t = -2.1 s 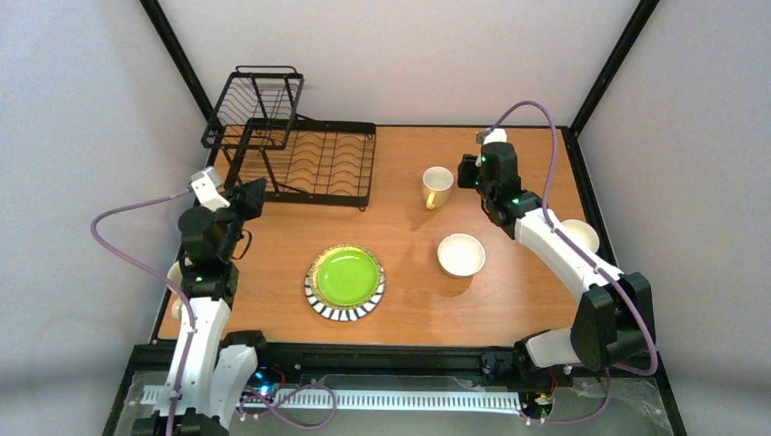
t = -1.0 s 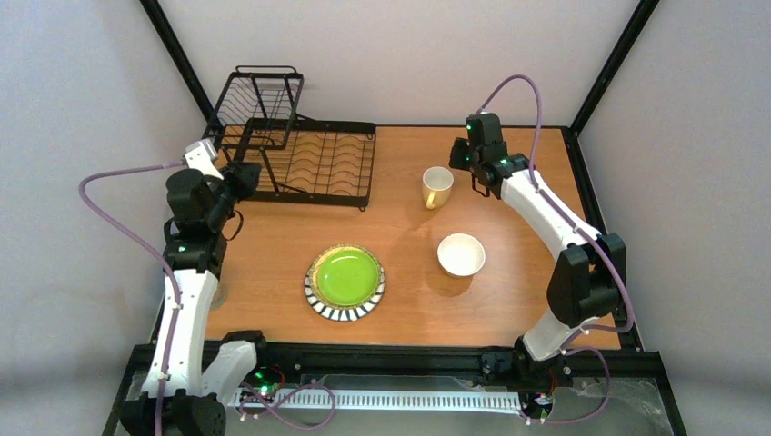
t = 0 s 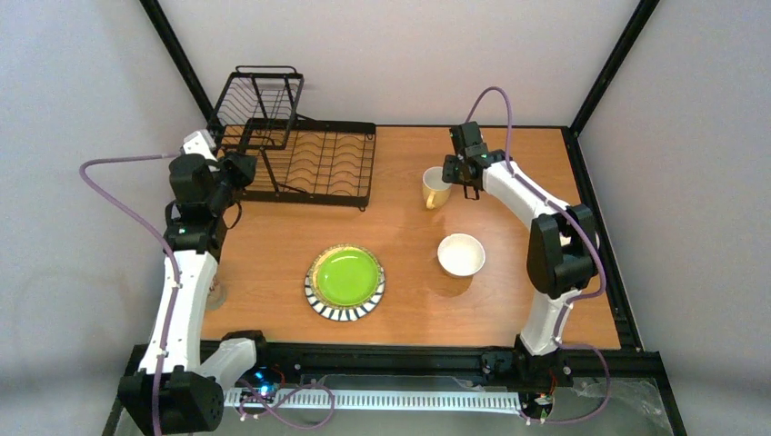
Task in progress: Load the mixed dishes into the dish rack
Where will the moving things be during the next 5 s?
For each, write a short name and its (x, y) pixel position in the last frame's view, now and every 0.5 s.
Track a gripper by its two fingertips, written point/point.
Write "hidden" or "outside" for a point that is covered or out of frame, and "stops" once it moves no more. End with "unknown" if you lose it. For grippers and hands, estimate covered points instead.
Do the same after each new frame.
yellow mug: (437, 188) (437, 188) (437, 188) (438, 189) (438, 190) (427, 177) (413, 160) (395, 148) (370, 146) (346, 145) (334, 146)
left gripper: (255, 158)/(253, 165) (257, 158)/(254, 165) (257, 158)/(254, 165) (258, 160)/(256, 167) (260, 162)/(257, 168) (273, 162)/(270, 168) (288, 162)/(285, 167) (303, 162)/(299, 167) (316, 163)/(312, 168) (329, 165)/(324, 169) (339, 167)/(334, 172)
right gripper: (443, 178)/(454, 181) (442, 178)/(453, 181) (441, 182)/(452, 184) (442, 183)/(450, 186) (443, 185)/(449, 188) (434, 173)/(438, 177) (423, 158)/(425, 163) (406, 148)/(407, 153) (383, 145)/(384, 150) (361, 142)/(362, 147) (350, 141)/(351, 146)

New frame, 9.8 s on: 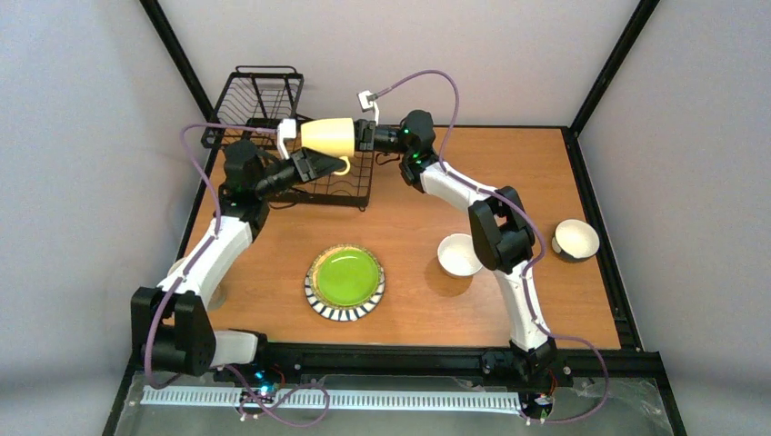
yellow mug: (328, 139) (328, 132) (327, 132) (327, 135) (329, 139) (314, 116) (312, 102) (328, 117) (336, 124) (342, 131) (343, 139)
left gripper: (345, 161)/(342, 165) (343, 155)/(340, 159) (341, 154)/(339, 158) (341, 156)/(339, 160) (342, 160)/(341, 163) (333, 140)/(331, 142) (328, 126)/(326, 129) (337, 137)/(335, 140) (343, 140)/(340, 142) (347, 145)/(344, 146) (349, 153)/(345, 153)
right gripper: (345, 134)/(346, 139) (346, 128)/(346, 132) (345, 128)/(345, 133) (345, 132)/(345, 138) (346, 136)/(347, 145) (348, 172)/(352, 177) (361, 161)/(365, 166) (381, 151)/(384, 155) (392, 151)/(396, 155) (401, 150)/(405, 155) (407, 151)/(410, 155)

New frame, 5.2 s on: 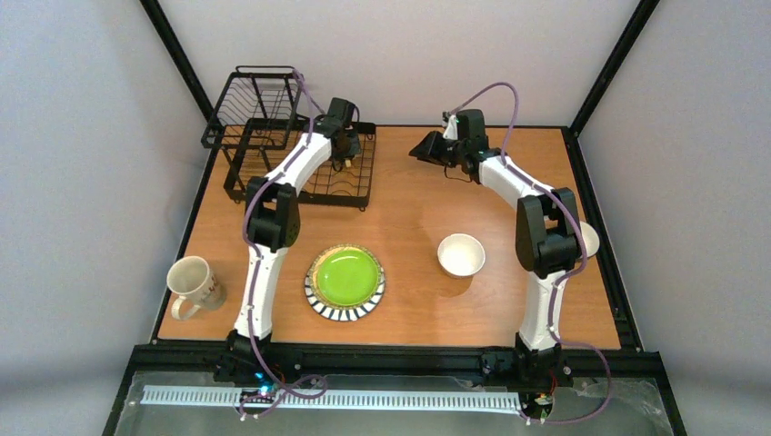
left gripper: (349, 157)/(346, 157) (348, 154)/(343, 154) (353, 148)/(340, 148) (354, 149)/(339, 149) (353, 146)/(337, 146) (340, 157)/(328, 158) (306, 193)/(295, 195) (282, 220)/(272, 224) (258, 225)/(247, 230) (240, 230)/(229, 237) (234, 231)/(224, 239)
right gripper: (408, 152)/(412, 157) (408, 155)/(412, 159) (408, 155)/(412, 159) (410, 159)/(413, 163) (412, 161)/(416, 165) (418, 164)/(422, 167) (406, 170)/(410, 173) (399, 184)/(402, 188) stops

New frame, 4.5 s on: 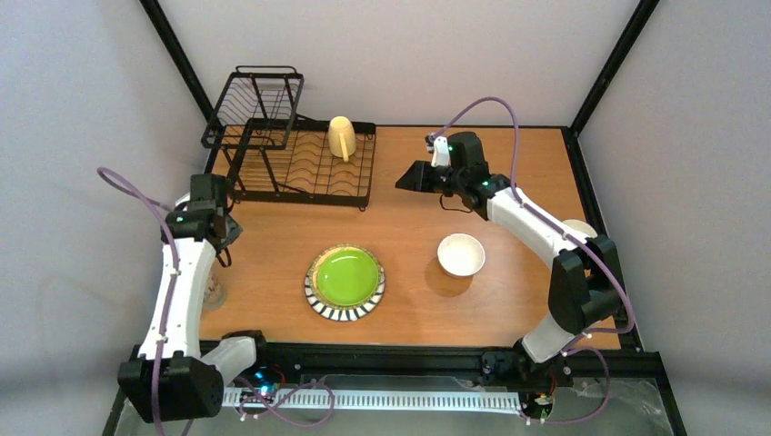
cream and teal patterned mug: (195, 285) (195, 285) (195, 285) (195, 285) (195, 285) (195, 285) (199, 285) (211, 281) (226, 266) (241, 246) (267, 228)
left gripper: (240, 230)/(229, 237) (234, 231)/(224, 239) (229, 232)/(219, 241) (225, 236)/(215, 246) (223, 246)/(212, 255) (222, 256)/(209, 264) (221, 263)/(211, 269) (226, 261)/(219, 266) (236, 246)/(231, 251) (248, 225)/(245, 230) (267, 211)/(264, 216)

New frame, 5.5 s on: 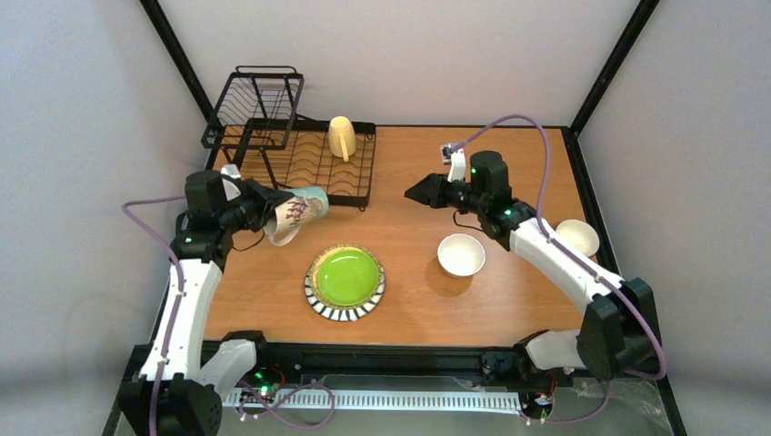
cream and teal patterned mug: (296, 211) (319, 181) (358, 171) (370, 160) (384, 161) (391, 162) (390, 160) (389, 156) (388, 155) (394, 153) (400, 150)
left gripper: (295, 194)/(292, 198) (314, 165)/(311, 168) (354, 152)/(350, 155) (364, 141)/(361, 146) (375, 142)/(372, 147) (381, 142)/(379, 147) (381, 140)/(378, 144) (379, 136)/(377, 141) (378, 135)/(376, 140) (384, 134)/(382, 139) (389, 131)/(387, 136)
right gripper: (404, 193)/(407, 198) (398, 199)/(400, 205) (400, 198)/(395, 209) (398, 197)/(393, 208) (394, 189)/(389, 200) (392, 187)/(388, 197) (394, 186)/(390, 196) (397, 185)/(392, 196) (396, 182)/(390, 195) (392, 178)/(387, 189) (393, 176)/(390, 182)

